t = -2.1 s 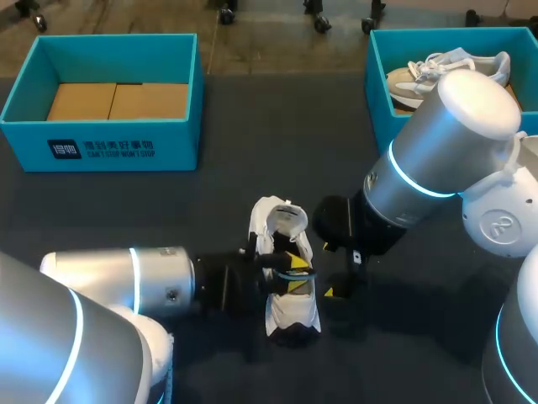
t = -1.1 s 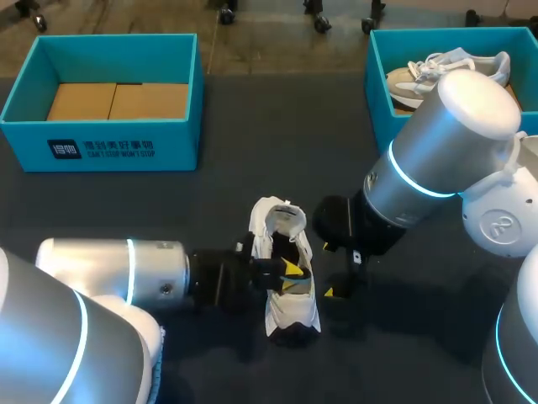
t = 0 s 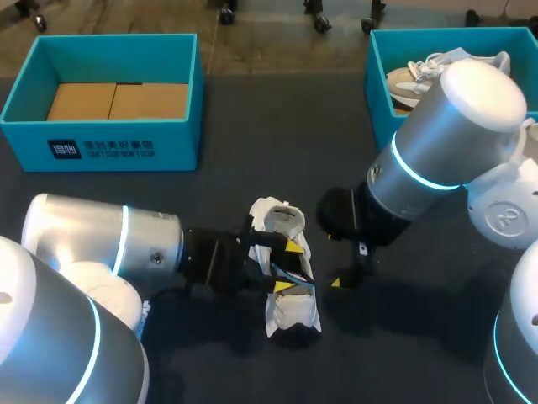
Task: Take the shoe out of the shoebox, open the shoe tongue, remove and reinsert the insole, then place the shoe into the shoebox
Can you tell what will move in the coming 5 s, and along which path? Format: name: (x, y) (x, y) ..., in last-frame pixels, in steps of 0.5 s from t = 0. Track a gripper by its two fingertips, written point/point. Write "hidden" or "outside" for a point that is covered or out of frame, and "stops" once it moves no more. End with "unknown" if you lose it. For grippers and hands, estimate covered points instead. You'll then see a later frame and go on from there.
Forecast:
robot's left gripper: (301, 252)/(293, 280) (296, 255)/(282, 283) (286, 255)/(263, 281) (281, 252)/(254, 271) (270, 242)/(249, 250) (252, 225)/(251, 225) (254, 224)/(253, 224) (268, 236)/(267, 236) (285, 252)/(284, 252) (281, 272)/(280, 272) (284, 287)/(283, 287)
robot's right gripper: (339, 284)/(336, 241) (374, 276)/(366, 231) (417, 256)/(401, 212) (434, 253)/(417, 208) stops

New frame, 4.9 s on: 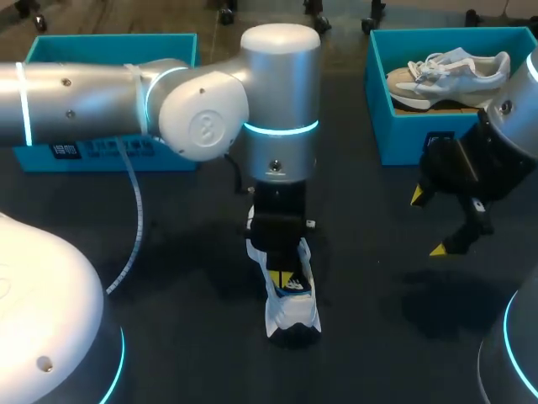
robot's left gripper: (282, 284)/(281, 284) (289, 293)/(288, 293) (296, 282)/(296, 282) (298, 299)/(297, 299) (296, 304)/(295, 304) (297, 283)/(296, 283) (292, 296)/(291, 296) (291, 289)/(290, 289) (292, 284)/(292, 284) (294, 283)/(293, 283) (298, 296)/(297, 296)

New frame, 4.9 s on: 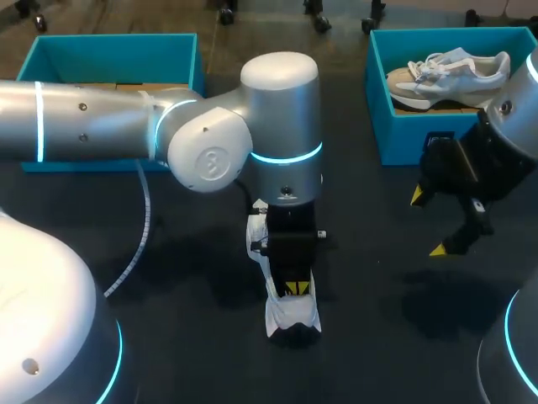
robot's left gripper: (298, 292)/(298, 292) (296, 310)/(296, 310) (296, 300)/(295, 300) (303, 308)/(303, 308) (304, 305)/(303, 305) (294, 283)/(294, 283) (292, 275)/(291, 275) (301, 268)/(268, 275) (311, 267)/(264, 275) (306, 248)/(260, 258) (298, 220)/(253, 231)

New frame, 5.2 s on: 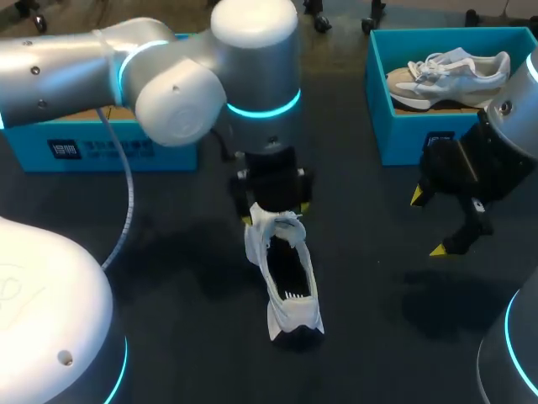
robot's left gripper: (297, 208)/(252, 220) (288, 183)/(264, 188) (296, 210)/(279, 213) (294, 245)/(280, 246) (291, 228)/(275, 232) (291, 246)/(276, 246) (295, 244)/(280, 245) (294, 254)/(277, 257) (284, 232)/(257, 241) (296, 221)/(250, 242) (290, 219)/(256, 249)

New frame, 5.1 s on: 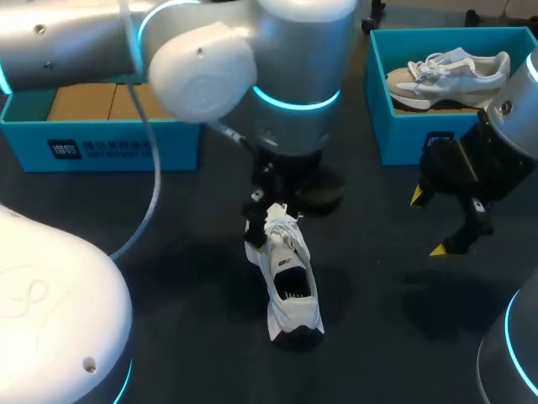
white sneaker with black logo: (285, 273) (285, 273) (285, 273) (285, 273) (285, 273) (285, 267) (283, 236) (281, 205) (273, 171) (241, 119) (207, 74)
robot's left gripper: (291, 218)/(262, 250) (302, 258)/(297, 295) (295, 269)/(295, 314) (297, 291)/(301, 336) (298, 303)/(304, 345) (297, 314)/(304, 346) (299, 318)/(300, 325) (298, 280)/(299, 287) (282, 225)/(282, 231) (241, 146)/(239, 150) (201, 105)/(199, 109)

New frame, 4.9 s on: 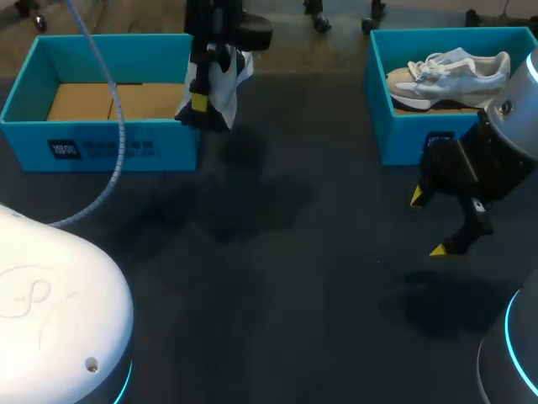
white sneaker with black logo: (216, 77) (172, 61) (127, 44) (114, 38) (107, 35) (101, 32) (96, 34) (91, 38) (89, 44) (92, 53) (98, 68)
robot's left gripper: (201, 105)/(199, 109) (188, 96)/(186, 99) (108, 70)/(106, 74) (49, 55)/(46, 58) (54, 51)/(50, 54) (51, 54)/(46, 56) (33, 48)/(25, 49) (24, 47)/(17, 47) (15, 42)/(7, 41) (21, 50)/(14, 49) (29, 67)/(23, 65)

